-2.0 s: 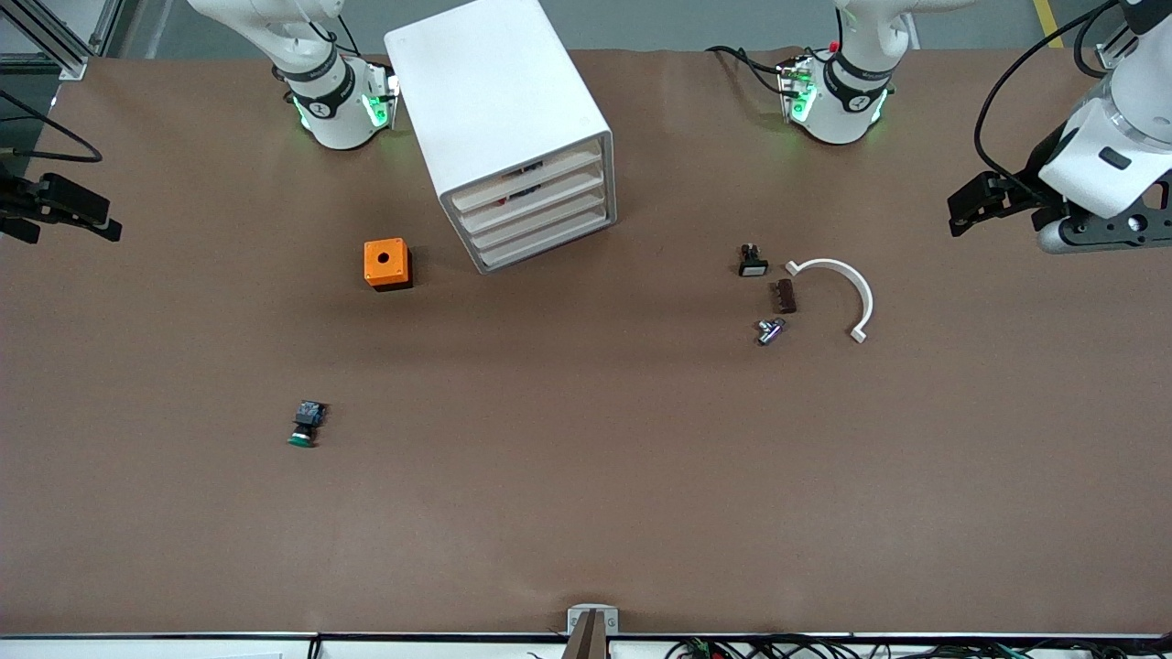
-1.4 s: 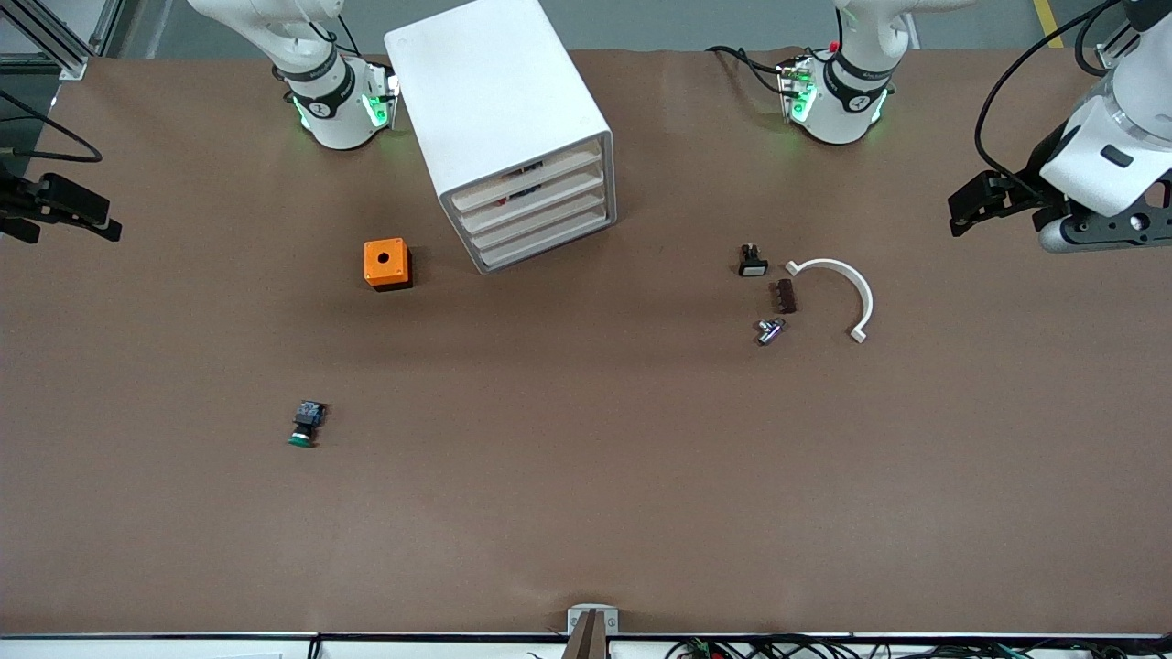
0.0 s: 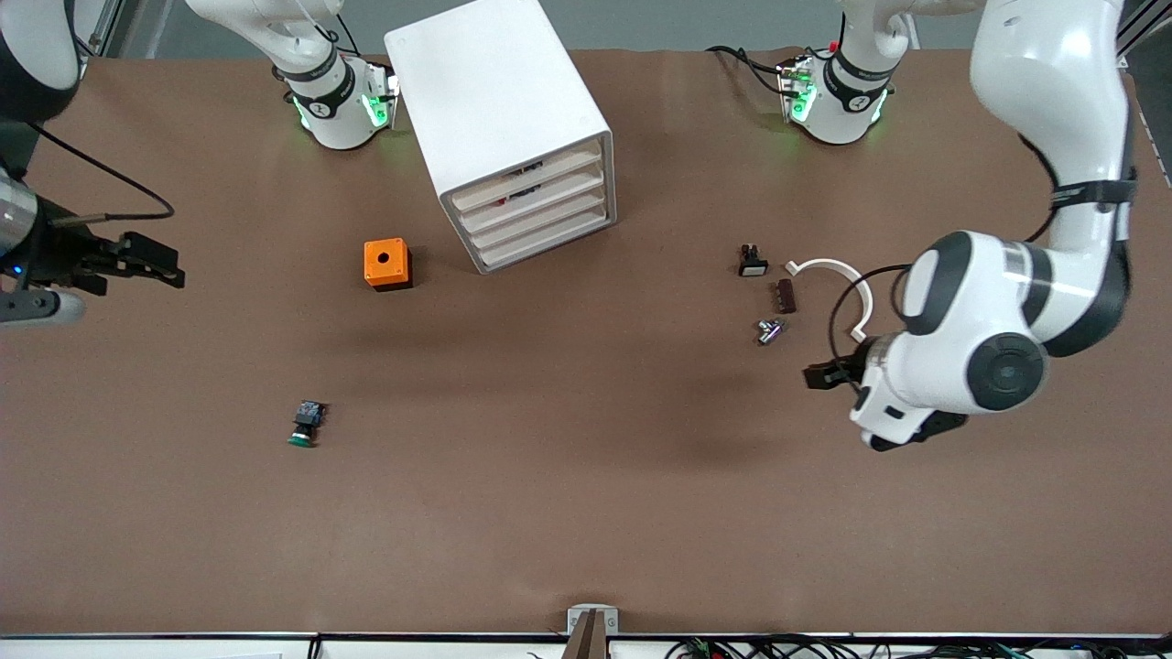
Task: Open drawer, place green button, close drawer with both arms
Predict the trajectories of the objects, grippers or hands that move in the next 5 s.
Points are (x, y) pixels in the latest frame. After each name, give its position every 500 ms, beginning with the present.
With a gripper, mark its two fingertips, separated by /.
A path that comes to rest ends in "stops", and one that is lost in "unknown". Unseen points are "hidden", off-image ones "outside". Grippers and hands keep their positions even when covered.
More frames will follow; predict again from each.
green button: (308, 423) (308, 423) (308, 423) (308, 423) (308, 423) (308, 423) (308, 423) (305, 422) (299, 416) (307, 397) (330, 368)
white drawer: (515, 181) (515, 181) (515, 181) (515, 181) (515, 181) (515, 181) (515, 181) (523, 197) (545, 237) (557, 261) (557, 262)
robot's left gripper: (815, 371)/(870, 354) (705, 349)/(735, 306) (649, 312)/(660, 266) (596, 270)/(596, 229) (574, 238)/(569, 210) (562, 222)/(557, 200) (555, 212)/(554, 205) (573, 241)/(572, 235) (599, 285)/(598, 279) (636, 329)/(634, 302) (706, 398)/(707, 344)
robot's right gripper: (109, 288)/(181, 281) (185, 328)/(247, 320) (237, 374)/(292, 379) (261, 402)/(310, 411) (278, 400)/(325, 408) (284, 404)/(330, 413) (288, 404)/(330, 412) (301, 407)/(321, 411) (300, 403)/(321, 406) (288, 373)/(312, 377) (358, 327)/(381, 337)

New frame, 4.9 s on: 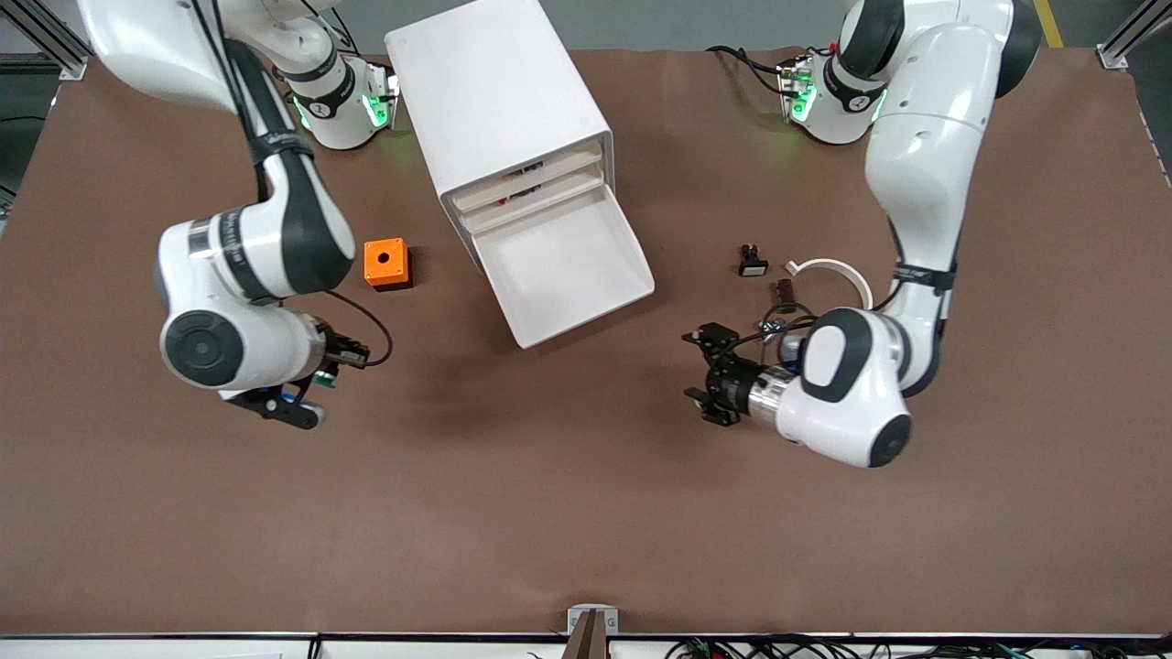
green button: (330, 368) hidden hidden hidden hidden hidden hidden (559, 291) (542, 260) hidden hidden
white drawer: (557, 262) (557, 262) (557, 262) (557, 262) (557, 262) (557, 262) (557, 262) (557, 262) (540, 229) (516, 185) (515, 181)
robot's left gripper: (687, 389)/(685, 338) (755, 396)/(777, 341) (811, 357)/(852, 309) (889, 305)/(945, 267) (823, 335)/(884, 312) (730, 370)/(786, 356) (670, 371)/(722, 364) (611, 349)/(659, 342) (561, 306)/(607, 297) (527, 257)/(571, 246) (533, 256)/(576, 242)
robot's right gripper: (333, 336)/(357, 345) (455, 284)/(474, 300) (539, 261)/(554, 281) (562, 263)/(573, 282) (567, 275)/(577, 294) (569, 273)/(580, 294) (551, 251)/(575, 296) (407, 230)/(451, 275) (251, 250)/(310, 273) (149, 268)/(212, 272) (119, 262)/(184, 261)

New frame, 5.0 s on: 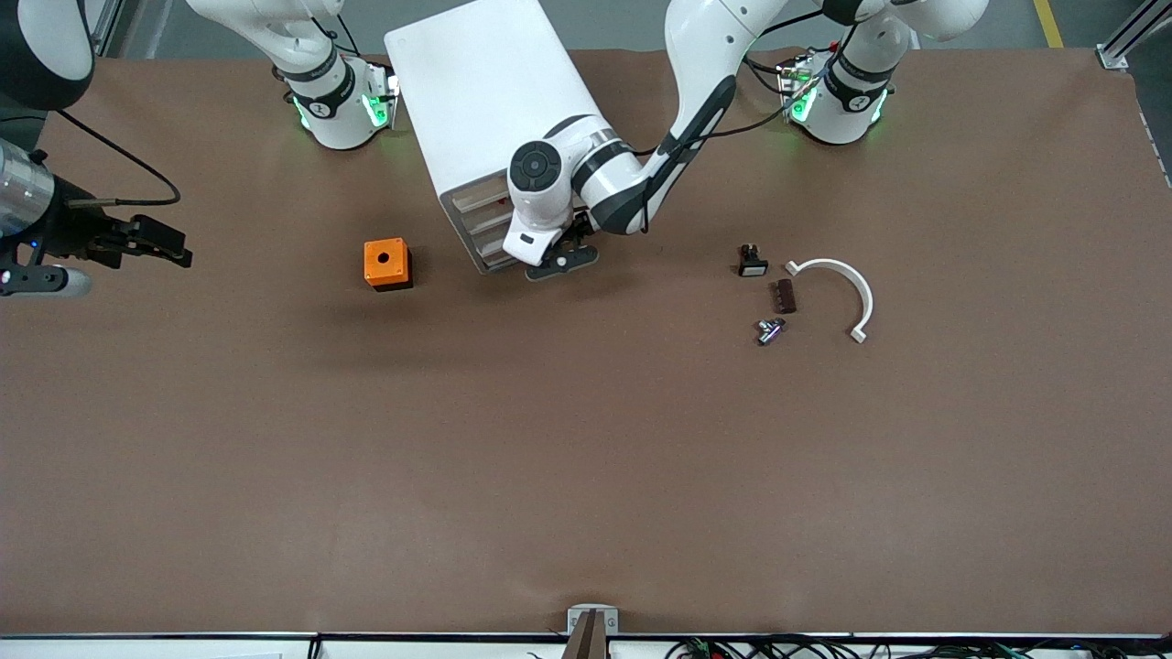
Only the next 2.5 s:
robot's left gripper: (532, 254)/(574, 240) (600, 335)/(647, 312) (738, 393)/(783, 357) (880, 341)/(942, 316) (937, 270)/(1010, 253) (981, 247)/(1058, 238)
robot's right gripper: (121, 262)/(186, 261) (79, 248)/(151, 246) (47, 230)/(123, 229) (51, 232)/(127, 231) stops

